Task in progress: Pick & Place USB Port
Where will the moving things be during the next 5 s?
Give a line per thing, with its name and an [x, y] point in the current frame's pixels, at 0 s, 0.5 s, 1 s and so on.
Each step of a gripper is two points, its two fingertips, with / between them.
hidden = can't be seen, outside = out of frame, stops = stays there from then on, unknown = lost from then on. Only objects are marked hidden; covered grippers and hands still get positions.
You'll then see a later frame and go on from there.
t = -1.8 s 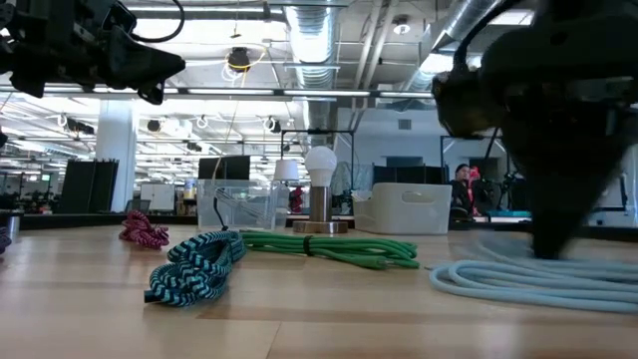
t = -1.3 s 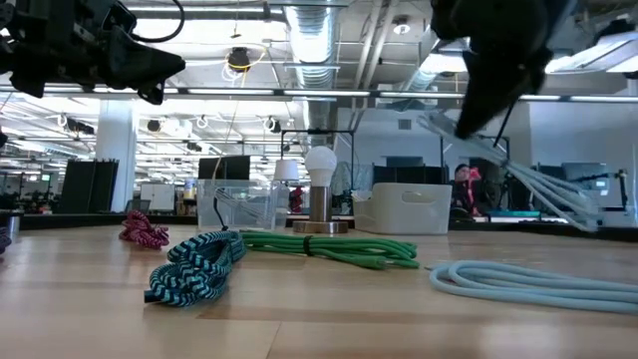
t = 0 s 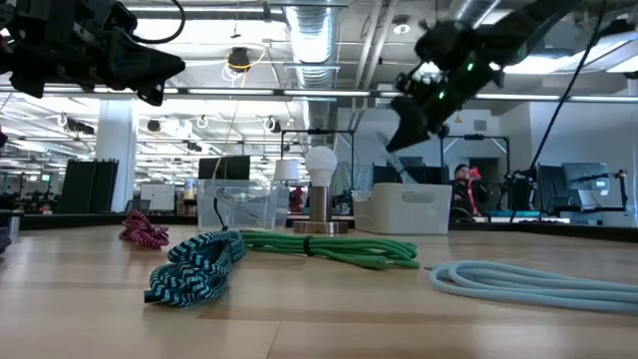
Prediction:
light blue coiled cable: [403, 172] [397, 191] hidden hidden hidden hidden hidden hidden hidden hidden hidden
robot's right gripper: [386, 151]/[386, 151] [384, 191]/[385, 191] [386, 144]/[391, 145] [420, 88]/[422, 95] [446, 73]/[444, 86] [483, 82]/[485, 101] [498, 129]/[498, 141] [528, 162]/[530, 173] [577, 170]/[581, 183] outside outside

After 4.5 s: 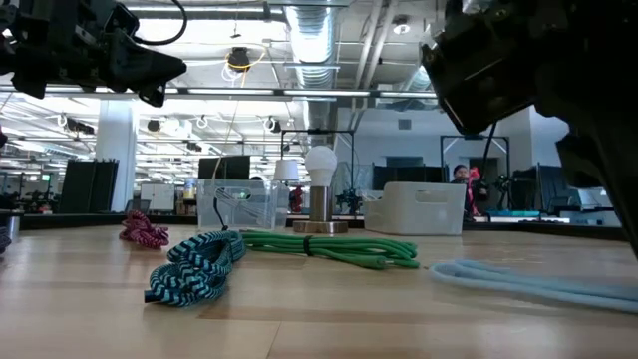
light blue coiled cable: [540, 286] [538, 286] [538, 284] [520, 226] [498, 160] [477, 99] [459, 115] [440, 132] [424, 151] [414, 179] [413, 183]
robot's right gripper: outside outside outside [539, 211]/[539, 211] [480, 103]/[480, 103] [461, 90]/[461, 90] [442, 102]/[442, 102] [422, 124]/[422, 124] [414, 143]/[414, 143] [414, 187]/[414, 187] [405, 177]/[408, 179]

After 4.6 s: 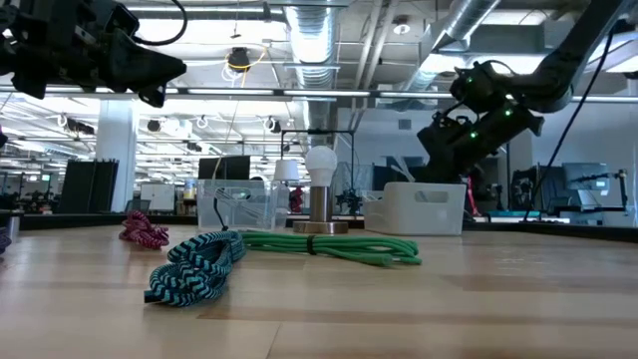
robot's right gripper: [414, 187]/[414, 187] [407, 180]/[410, 182] [407, 182]/[413, 185] [404, 176]/[415, 181] [405, 163]/[415, 165] [404, 178]/[417, 180] [379, 155]/[388, 162] [366, 143]/[376, 153] [365, 136]/[366, 148] [350, 167]/[351, 180] [339, 186]/[342, 199]

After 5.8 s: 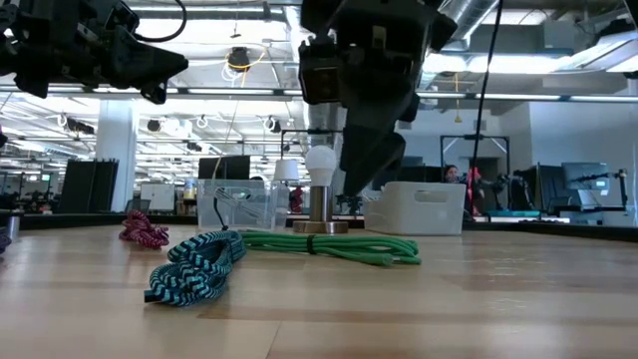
green coiled cable: [328, 247] [328, 247] [328, 247] [328, 247] [327, 246] [327, 245] [323, 212] [339, 168] [370, 146] [394, 159] [419, 173]
robot's right gripper: [347, 169]/[349, 192] [332, 185]/[339, 196] [331, 187]/[339, 197] [342, 205]/[351, 218] [342, 209]/[351, 222] [339, 263]/[346, 267] [333, 243]/[333, 243] [359, 166]/[359, 166] [386, 135]/[386, 135] [404, 140]/[404, 140] [421, 175]/[421, 175]

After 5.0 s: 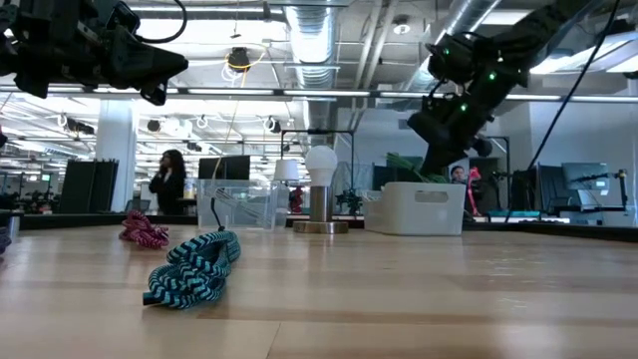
green coiled cable: [419, 173] [428, 196] hidden hidden hidden hidden hidden hidden hidden hidden hidden
robot's left gripper: [186, 65]/[183, 62] [186, 65]/[183, 62] [186, 65]/[183, 62] [186, 65]/[183, 62] [181, 52]/[178, 49] [184, 82]/[180, 80] [188, 89]/[186, 87] [190, 118]/[184, 115] [213, 19]/[207, 15] [208, 48]/[206, 47] [177, 122]/[176, 122]
robot's right gripper: [421, 175]/[421, 175] [423, 207]/[423, 207] [407, 178]/[412, 180] [385, 121]/[387, 126] [368, 116]/[369, 120] [399, 112]/[399, 115] [441, 115]/[440, 118] [454, 113]/[454, 117] [454, 117]/[455, 121] [458, 128]/[458, 132] [459, 133]/[460, 137]

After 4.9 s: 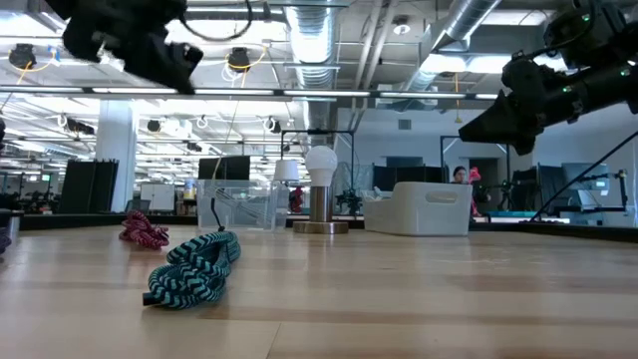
pink and black braided cable: [144, 231] [144, 231] [144, 231] [144, 231] [144, 231] [139, 231] [141, 226] [179, 193] [229, 133] [249, 160] [246, 169]
robot's left gripper: [190, 97]/[189, 96] [172, 140]/[170, 140] [176, 162]/[165, 166] [162, 169]/[137, 173] [167, 206]/[132, 212] [146, 229]/[113, 234] [138, 241]/[125, 243] [186, 178]/[184, 179] [235, 116]/[236, 116] [246, 164]/[247, 163] [244, 174]/[245, 173]
robot's right gripper: [459, 133]/[460, 136] [459, 133]/[460, 137] [459, 134]/[460, 138] [460, 138]/[462, 141] [463, 145]/[465, 149] [464, 147]/[466, 150] [464, 147]/[466, 150] [464, 147]/[466, 150] [466, 150]/[468, 153] stops

